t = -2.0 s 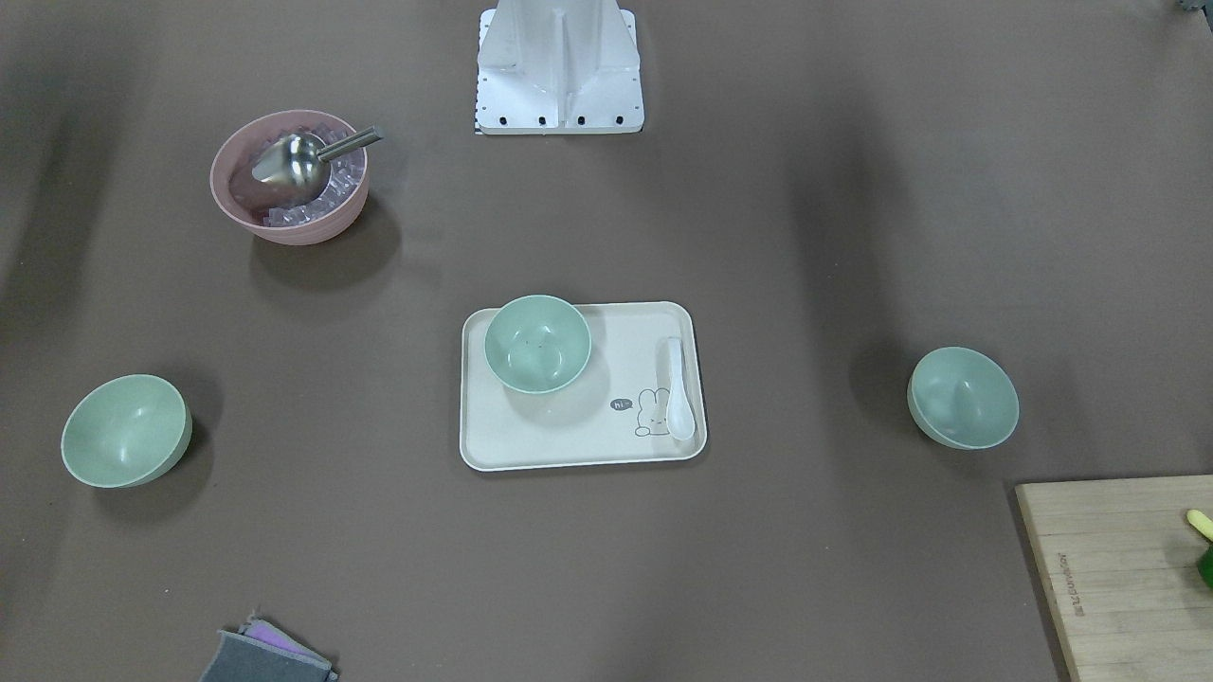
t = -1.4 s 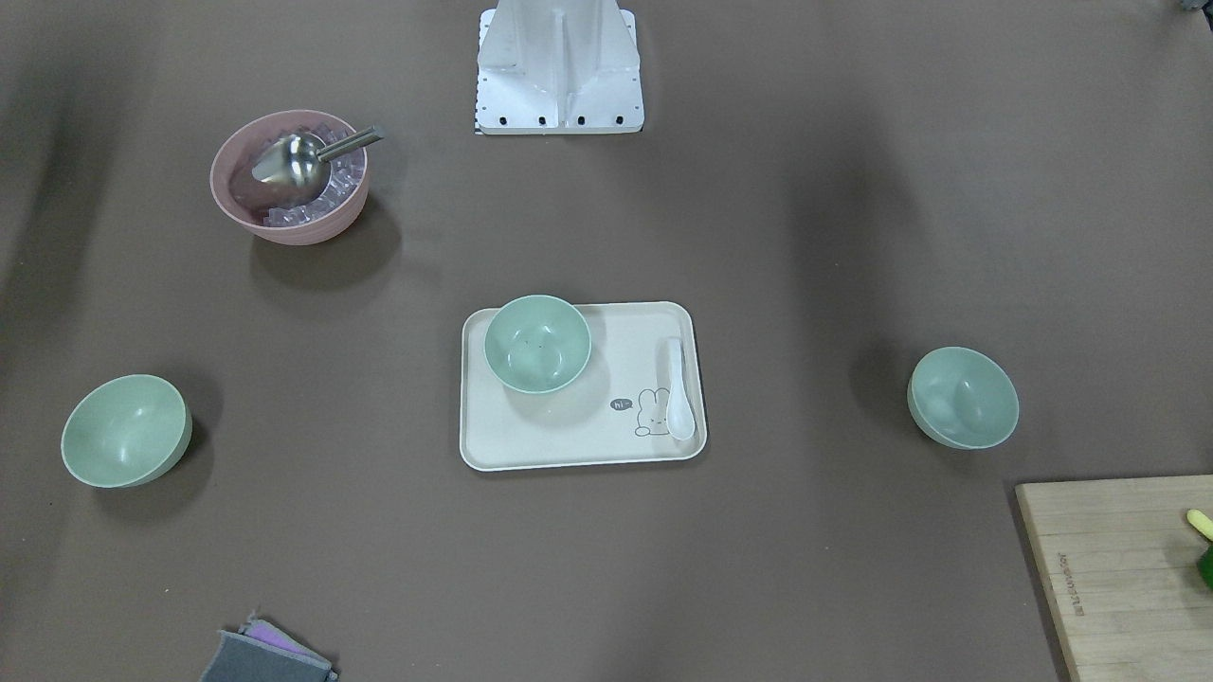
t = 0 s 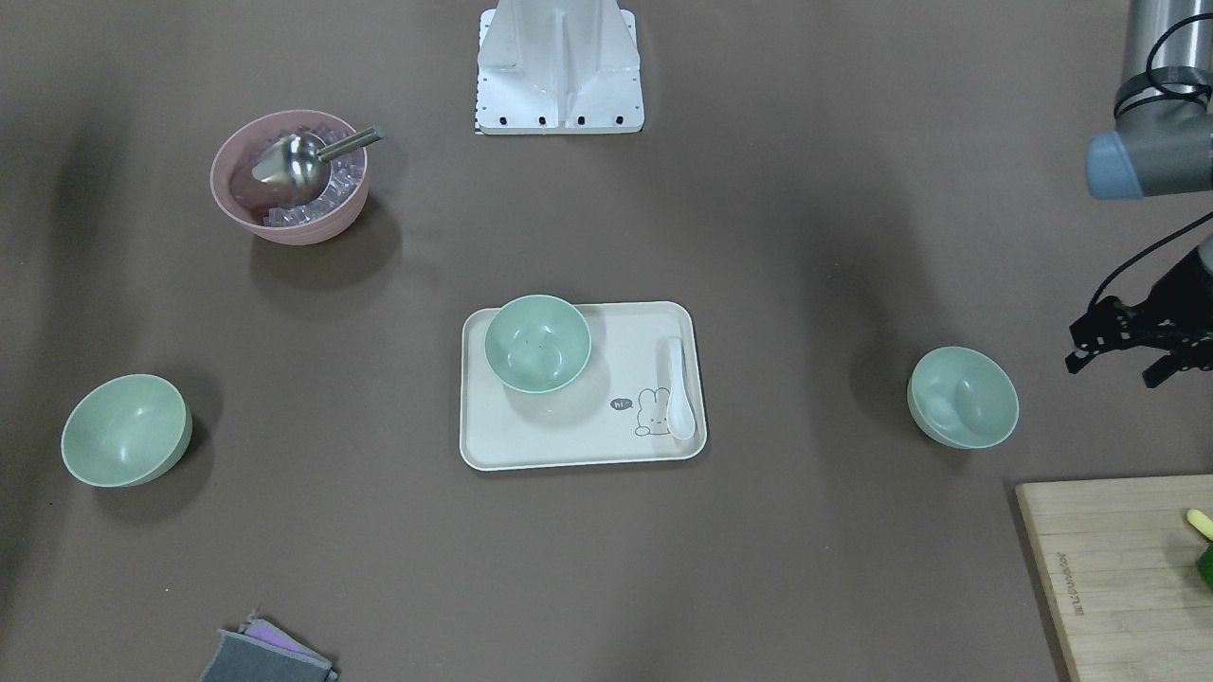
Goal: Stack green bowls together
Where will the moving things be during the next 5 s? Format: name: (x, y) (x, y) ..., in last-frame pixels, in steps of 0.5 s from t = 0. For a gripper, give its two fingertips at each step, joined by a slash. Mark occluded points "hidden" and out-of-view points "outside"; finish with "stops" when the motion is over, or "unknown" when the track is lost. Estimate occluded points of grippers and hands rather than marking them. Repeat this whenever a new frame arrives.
green bowl: (963, 398) (963, 398) (959, 395) (947, 389) (906, 376) (866, 362) (682, 339) (621, 333) (583, 331) (545, 328) (536, 331)
robot's left gripper: (1132, 374)/(1062, 360) (1053, 389)/(995, 385) (1018, 393)/(986, 390) (994, 391)/(991, 391) (982, 387)/(980, 386) (917, 365)/(914, 364) (730, 340)/(728, 340) (626, 321)/(623, 321) (601, 329)/(598, 329) (592, 321)/(590, 322) (590, 324)/(587, 324)

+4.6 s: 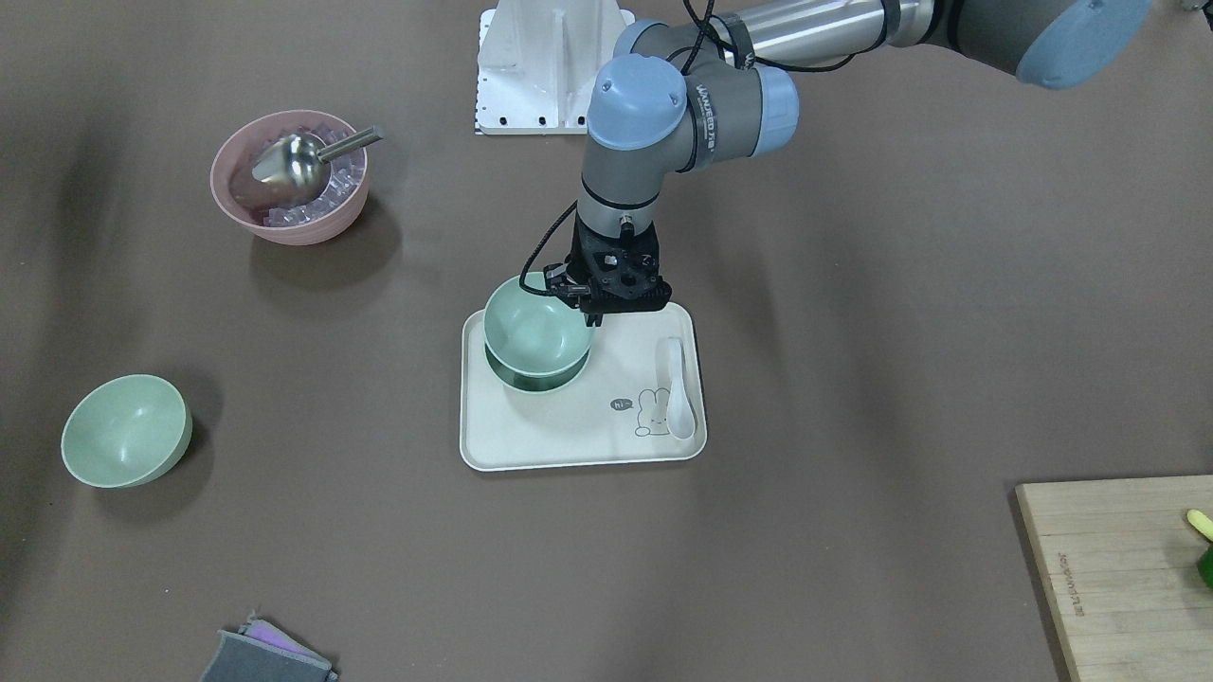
robot's left gripper: (592, 321)/(590, 321) (589, 325)/(587, 325) (591, 333)/(589, 333) (590, 342)/(588, 342) (587, 340)/(585, 340) (587, 339)/(581, 339) (625, 334)/(563, 333) (792, 307)/(719, 297) (1086, 299)/(1002, 279) outside/(1147, 249) outside/(1156, 242)
robot's right gripper: outside outside outside outside outside outside outside outside outside (23, 384)/outside (86, 398)/(17, 403)

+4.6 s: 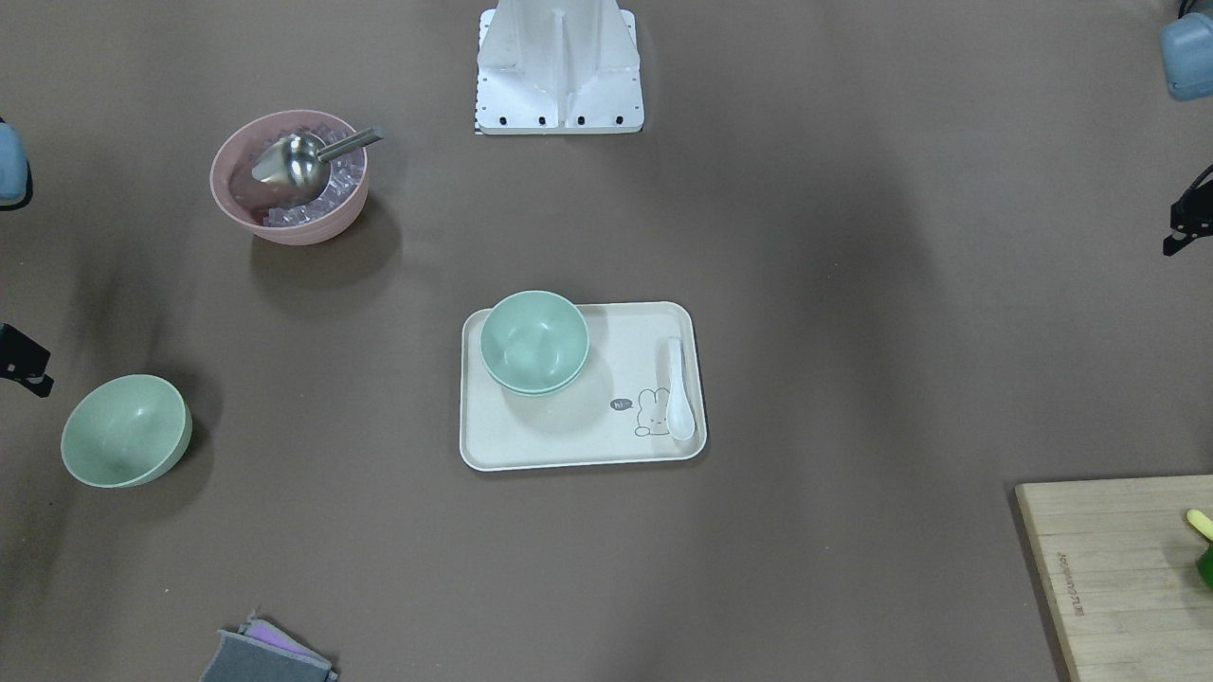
green bowl: (127, 432) (127, 432) (127, 432) (126, 431) (125, 430) (129, 422) (150, 417) (193, 426) (308, 404) (419, 377) (471, 359)
robot's left gripper: outside/(1152, 245) outside/(1157, 242) outside/(1157, 243) outside/(1157, 243) outside/(1157, 243) outside/(1157, 243) outside/(1157, 243) outside/(1166, 245) outside outside outside
robot's right gripper: (47, 391)/outside (88, 399)/(27, 404) (99, 409)/(49, 413) (98, 417)/(51, 420) (92, 418)/(64, 419) (89, 418)/(69, 419) (89, 421)/(84, 422) (134, 430)/(129, 431) (250, 406)/(246, 406) (398, 360)/(394, 359) (470, 329)/(467, 328)

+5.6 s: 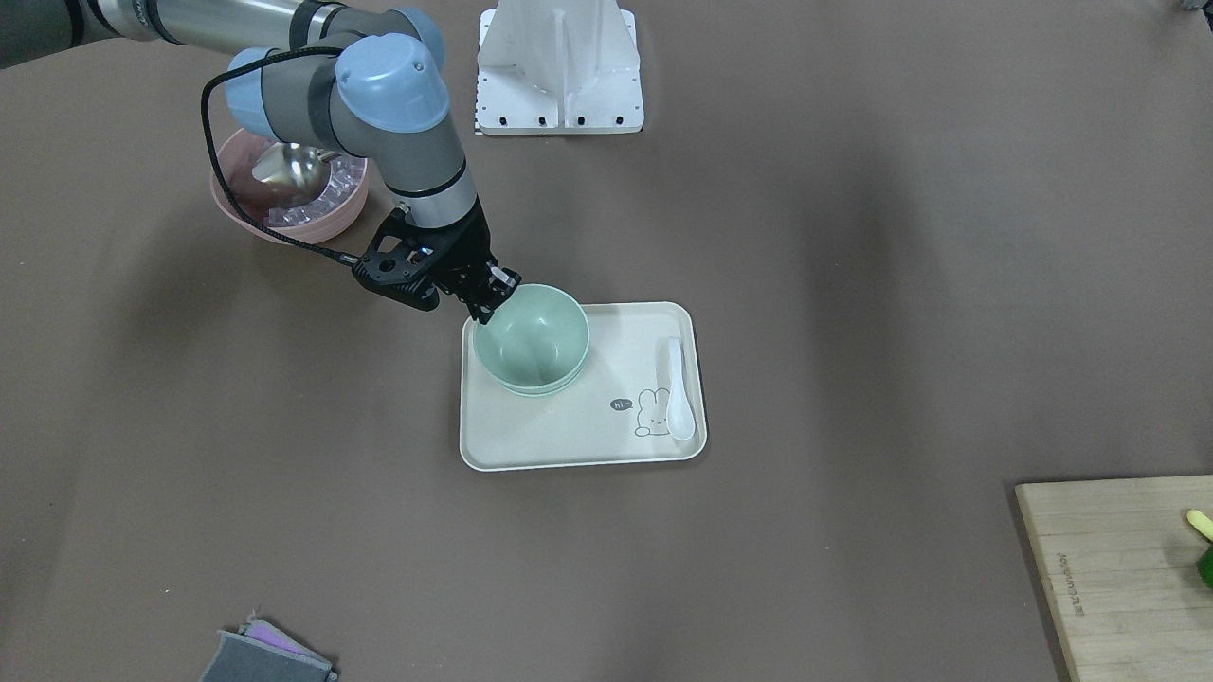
robot's right gripper: (486, 319)/(483, 318) (488, 318)/(485, 317) (490, 317)/(487, 316) (490, 316)/(487, 315) (489, 316)/(486, 315) (489, 316)/(486, 315) (489, 319)/(486, 318) (494, 321)/(479, 317) (497, 325)/(432, 312) (346, 368)/(265, 359) (71, 348)/outside

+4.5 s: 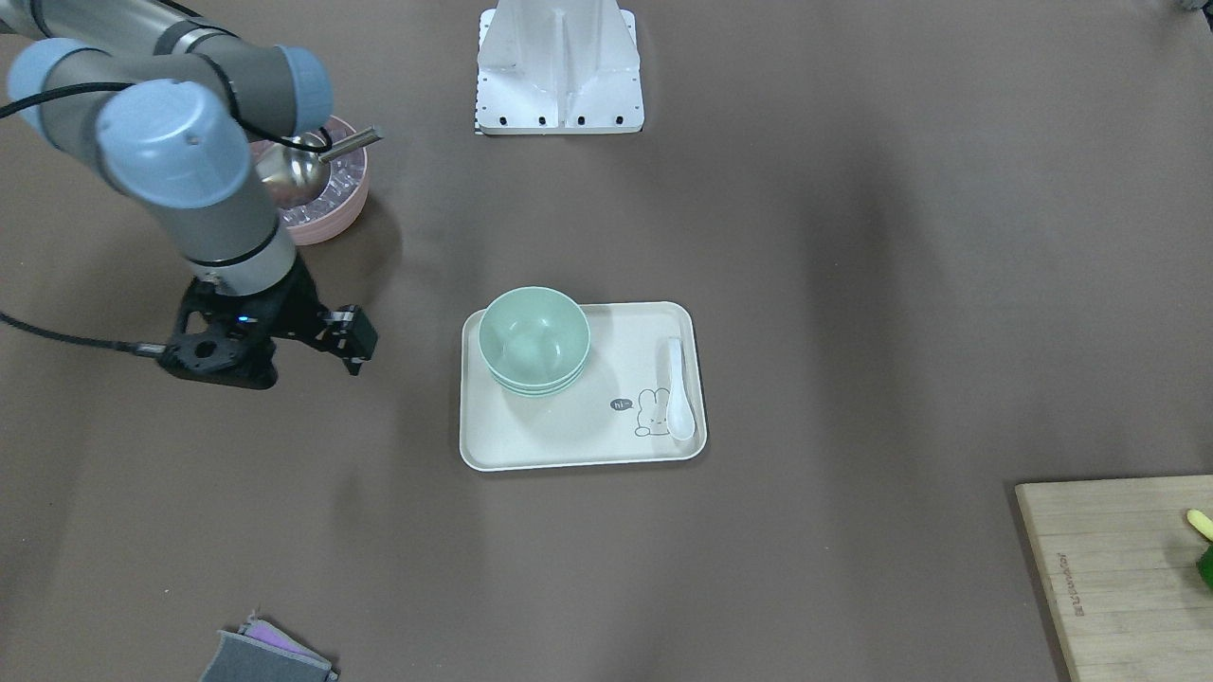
robot's right gripper: (358, 366)/(278, 356) (87, 351)/outside outside outside outside outside outside outside stops

